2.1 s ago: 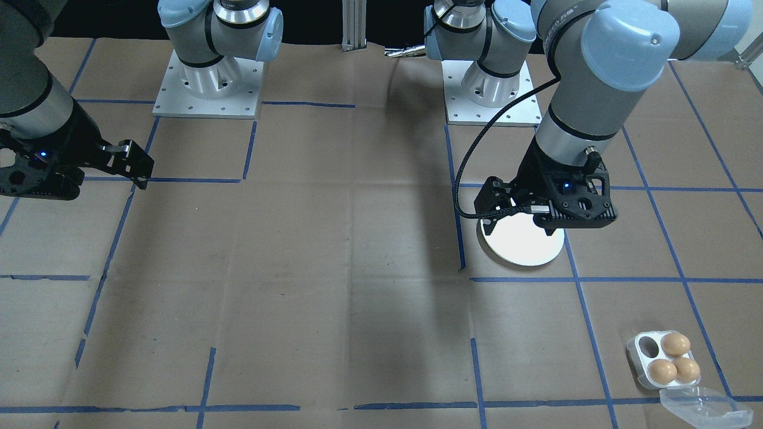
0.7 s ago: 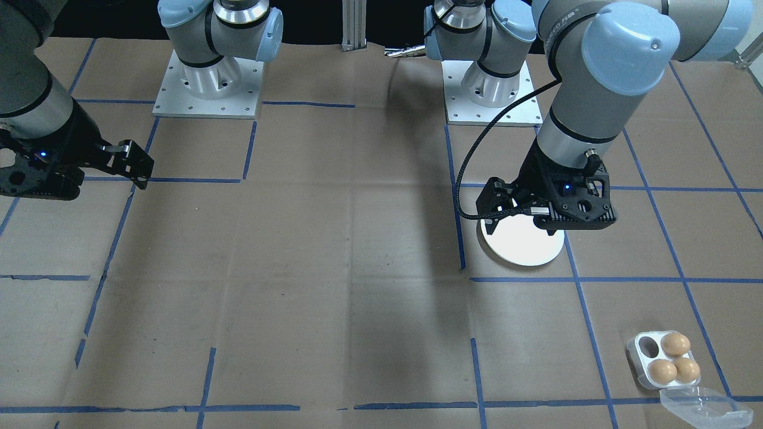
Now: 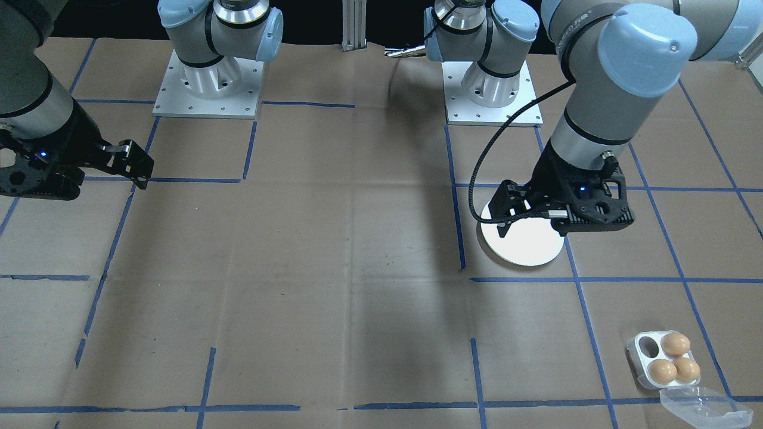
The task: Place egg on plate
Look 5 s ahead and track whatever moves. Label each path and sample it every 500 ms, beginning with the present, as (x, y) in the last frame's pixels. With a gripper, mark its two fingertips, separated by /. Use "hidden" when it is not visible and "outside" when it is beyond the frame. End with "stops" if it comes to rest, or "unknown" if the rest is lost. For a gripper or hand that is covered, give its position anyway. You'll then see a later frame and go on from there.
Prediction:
brown egg: (676, 344) (676, 344) (676, 344) (676, 344) (676, 344) (676, 344) (676, 344) (677, 344) (678, 344) (679, 344) (661, 321)
robot's left gripper: (560, 232)/(504, 233) (637, 238)/(586, 244) (681, 283)/(636, 291) (693, 326)/(648, 332) (699, 329)/(655, 332) (701, 333)/(658, 335) (701, 340)/(660, 341) (690, 342)/(661, 343) (681, 343)/(667, 344) (678, 343)/(671, 343) (676, 324)/(671, 324)

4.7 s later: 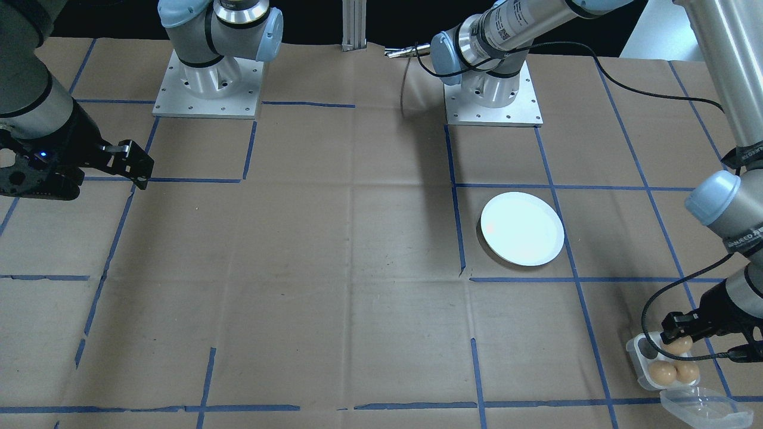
brown egg: (680, 344) (647, 303) (605, 274) (555, 255) (527, 247) (525, 250) stops
robot's left gripper: (679, 340)/(673, 340) (661, 305)/(656, 305) (589, 258)/(584, 258) (553, 232)/(523, 238) (554, 229)/(521, 235) (596, 247)/(558, 251) (655, 285)/(610, 279) (697, 330)/(648, 307) (707, 369)/(665, 333) (698, 376)/(665, 336) (700, 382)/(669, 341)

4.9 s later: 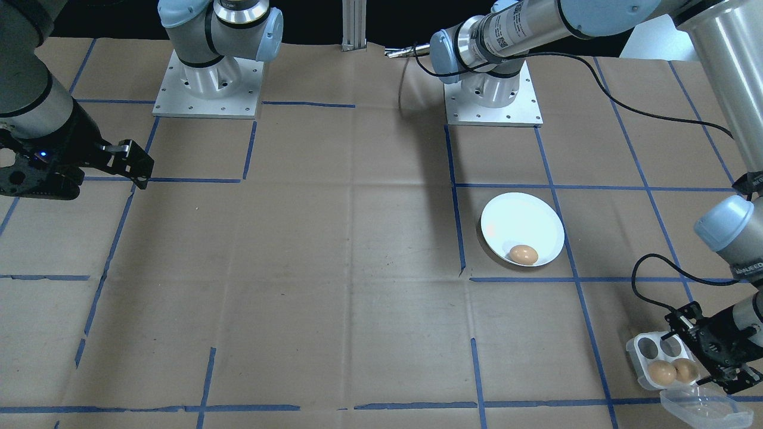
brown egg: (685, 369) (685, 369) (685, 369) (685, 369) (685, 369) (684, 365) (683, 358) (661, 328) (618, 278) (582, 249) (554, 243)
robot's left gripper: (699, 380)/(667, 340) (701, 385)/(670, 345) (699, 387)/(669, 347) (696, 386)/(668, 350) (690, 381)/(670, 355) (683, 374)/(675, 363) (684, 368)/(676, 358) (691, 344)/(683, 334) (644, 286)/(635, 278) (571, 244)/(561, 236) (548, 234)/(531, 221)

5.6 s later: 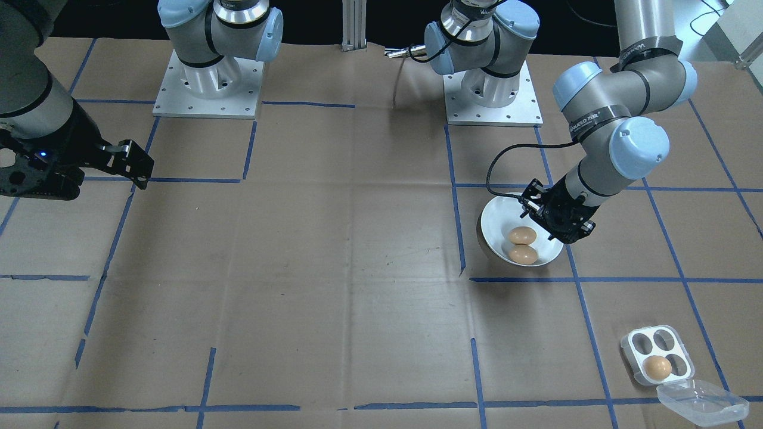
robot's left gripper: (556, 239)/(522, 212) (578, 245)/(541, 219) (628, 281)/(585, 252) (664, 325)/(615, 300) (685, 344)/(639, 345) (696, 366)/(654, 377) (686, 369)/(647, 381) (671, 367)/(642, 376) (664, 368)/(645, 373) (659, 369)/(651, 372) (651, 360)/(643, 362)

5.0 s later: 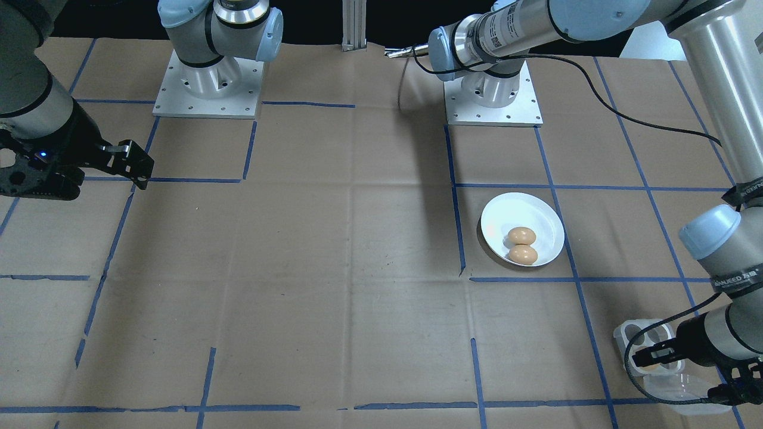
brown egg: (652, 356) (659, 357) (628, 315) (589, 264) (560, 229) (540, 211) (545, 214) (549, 218) stops
robot's left gripper: (651, 360)/(643, 362) (659, 360)/(651, 361) (657, 338)/(649, 340) (606, 277)/(598, 278) (554, 220)/(545, 223) (559, 207)/(527, 215) (561, 207)/(529, 215) (575, 206)/(539, 214) (574, 203)/(530, 205) (551, 184)/(498, 177) (535, 154)/(479, 144)

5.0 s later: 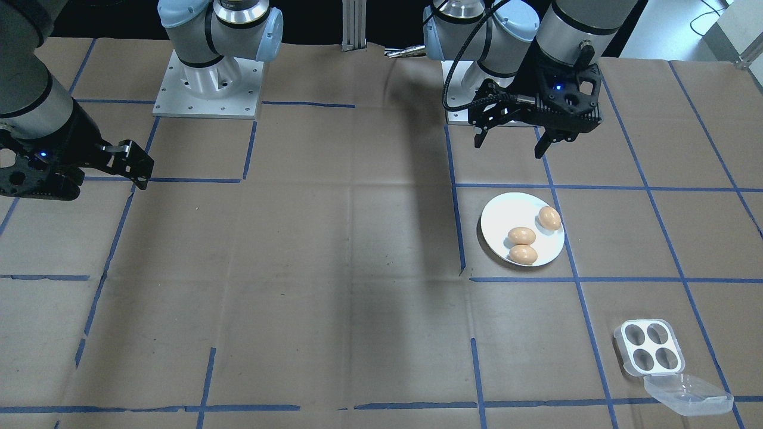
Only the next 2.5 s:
robot's left gripper: (535, 154)/(479, 144) (540, 144)/(483, 135) (545, 141)/(487, 132) stops

